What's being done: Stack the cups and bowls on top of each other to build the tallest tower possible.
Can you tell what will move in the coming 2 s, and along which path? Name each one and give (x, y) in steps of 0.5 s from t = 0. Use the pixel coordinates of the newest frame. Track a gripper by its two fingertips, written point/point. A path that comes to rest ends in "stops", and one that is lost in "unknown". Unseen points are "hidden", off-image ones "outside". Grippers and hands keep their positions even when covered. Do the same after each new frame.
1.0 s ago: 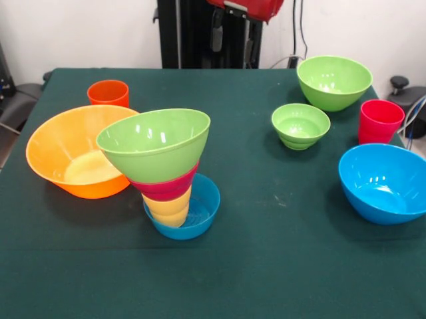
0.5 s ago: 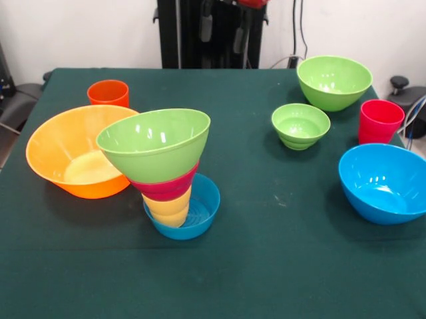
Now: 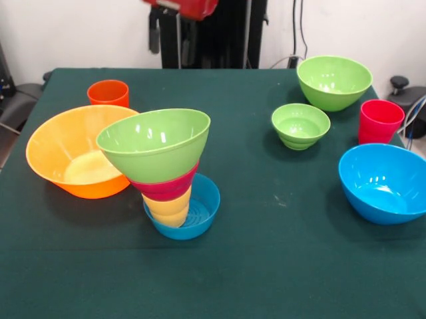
large green bowl: (154, 145) (154, 145) (162, 140) (167, 135) (163, 132)
small magenta bowl: (163, 177) (163, 177) (165, 172) (166, 167) (164, 164)
gripper: (185, 62)/(161, 53) (165, 98)/(139, 93) (175, 118)/(150, 118) (199, 119)/(173, 121) (206, 107)/(180, 109)

